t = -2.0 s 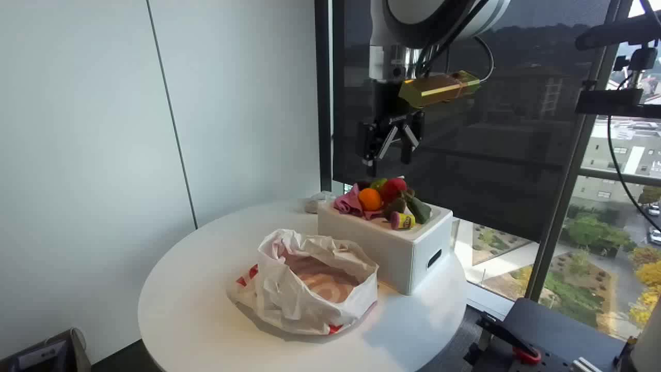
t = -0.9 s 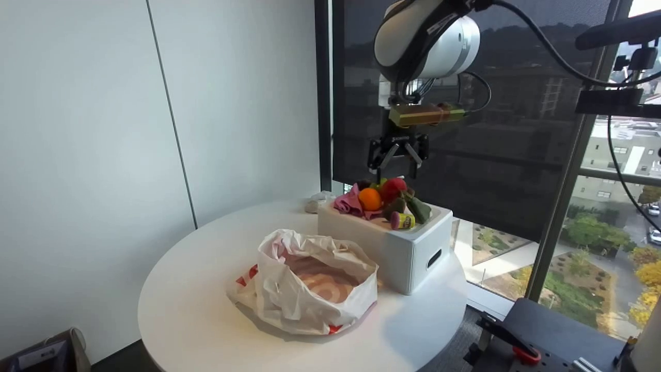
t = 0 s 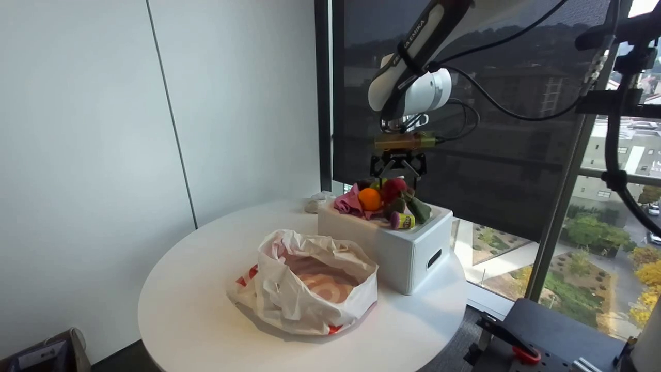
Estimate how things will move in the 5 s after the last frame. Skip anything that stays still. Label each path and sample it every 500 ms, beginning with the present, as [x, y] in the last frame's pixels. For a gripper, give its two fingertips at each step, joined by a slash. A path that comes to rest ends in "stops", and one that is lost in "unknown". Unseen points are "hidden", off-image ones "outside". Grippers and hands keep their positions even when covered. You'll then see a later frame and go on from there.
red plush radish with green leaves: [404, 199] [404, 199] [404, 200] [398, 195] [380, 189] [352, 208] [342, 244] [333, 261] [328, 270] [324, 279] [321, 284]
gripper: [414, 188]/[383, 189] [411, 184]/[383, 184] [402, 189]/[384, 189] [396, 184]/[391, 184] [374, 163]/[370, 162] [343, 194]/[339, 194] [330, 233]/[326, 234] [315, 251]/[311, 252] [307, 255]/[299, 259] [316, 240]/[291, 249] [337, 189]/[308, 191]

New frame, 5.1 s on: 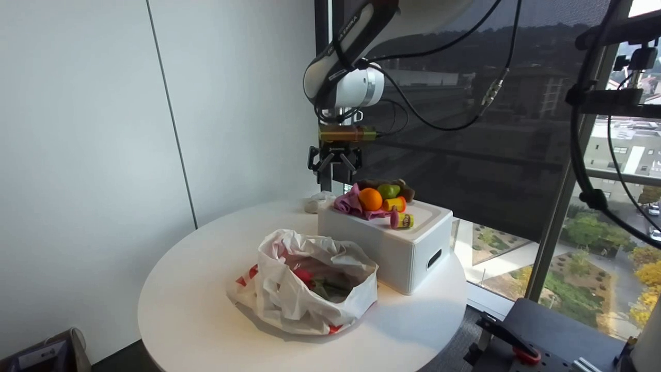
orange: [370, 199] [370, 199] [370, 199] [372, 199] [364, 194] [349, 203] [339, 233] [329, 254] [338, 265] [352, 277] [360, 285]
gripper: [349, 182]/[320, 183] [374, 183]/[346, 182] [387, 193]/[360, 192] [387, 201]/[364, 200] [381, 193]/[358, 192] [358, 196]/[332, 197] [354, 231]/[329, 239] [341, 248]/[318, 258] [339, 240]/[311, 251] [364, 208]/[335, 211] [394, 207]/[363, 209]

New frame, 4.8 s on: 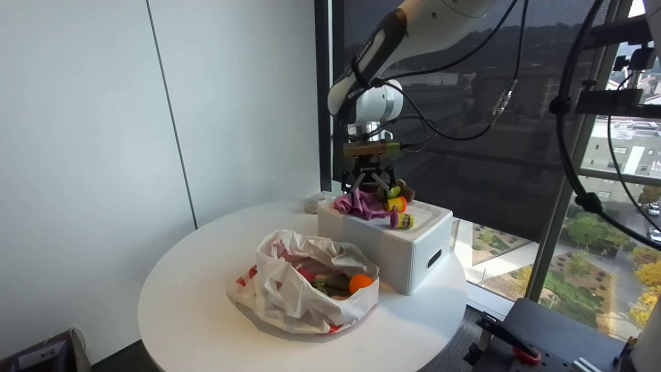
orange: [360, 285] [360, 285] [360, 285] [359, 286] [353, 290] stops
yellow tub with purple lid: [403, 220] [403, 220] [401, 221] [386, 234] [367, 276] stops
gripper: [385, 202]/[355, 205] [408, 213]/[377, 214] [422, 220]/[394, 219] [403, 222]/[389, 221] [373, 225]/[365, 225] [385, 233]/[359, 236] [386, 250]/[355, 251] [380, 259]/[349, 257] [392, 275]/[360, 275] [391, 275]/[359, 277] [384, 275]/[352, 278]

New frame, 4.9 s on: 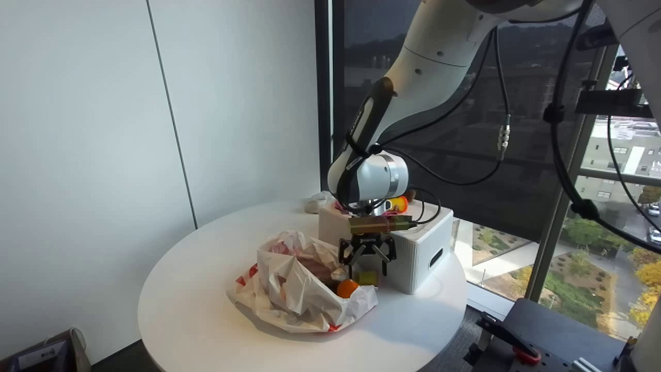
yellow tub with purple lid: [367, 278] [367, 278] [367, 278] [367, 279] [363, 274] [344, 276] [322, 280] hidden hidden hidden hidden
gripper: [384, 275]/[352, 277] [384, 276]/[353, 279] [384, 280]/[353, 281] [379, 287]/[359, 288] [377, 280]/[357, 284] [355, 273]/[335, 279] [325, 271]/[301, 281] [335, 245]/[304, 253] [376, 200]/[347, 200] [409, 192]/[381, 188] [415, 192]/[387, 187]

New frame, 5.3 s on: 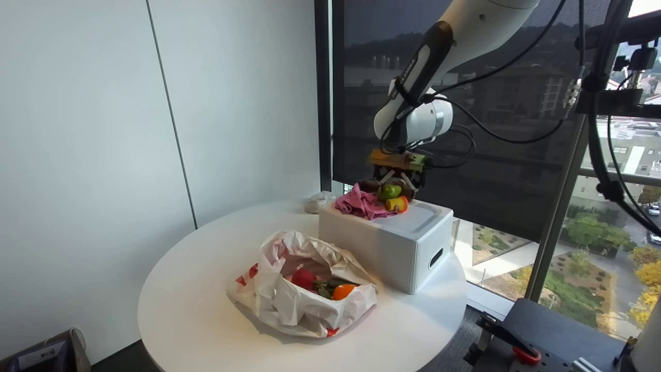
yellow tub with orange lid: [397, 205] [397, 205] [394, 204] [385, 202] [361, 223] [325, 264] [312, 278] [309, 279] stops
gripper: [412, 196]/[385, 191] [409, 205]/[383, 199] [404, 212]/[384, 207] [396, 211]/[383, 209] [365, 221]/[350, 222] [330, 269]/[315, 275] [321, 273]/[299, 284] [345, 221]/[313, 224] [371, 191]/[342, 186] [375, 198]/[351, 191] [372, 209]/[353, 203]

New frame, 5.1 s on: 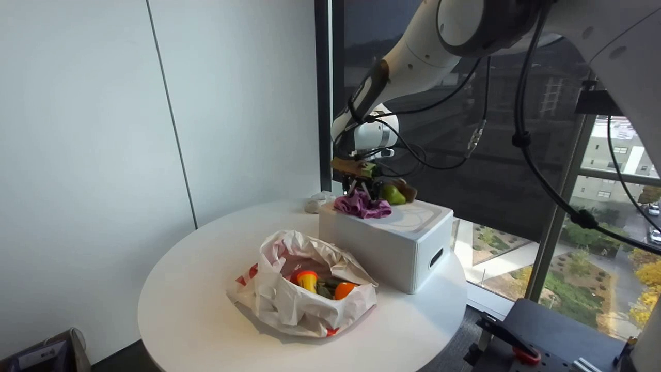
pink cloth: [362, 205] [360, 205] [356, 207] [353, 216] [336, 242] [312, 252] [305, 260] [308, 265] [312, 269] stops
gripper: [371, 208]/[353, 203] [363, 206]/[358, 204] [354, 199]/[350, 198] [358, 203]/[353, 202] [339, 230]/[333, 231] [311, 238]/[306, 239] [304, 247]/[299, 249] [315, 267]/[310, 268] [316, 268]/[305, 272] [333, 220]/[305, 222] [384, 179]/[355, 173]

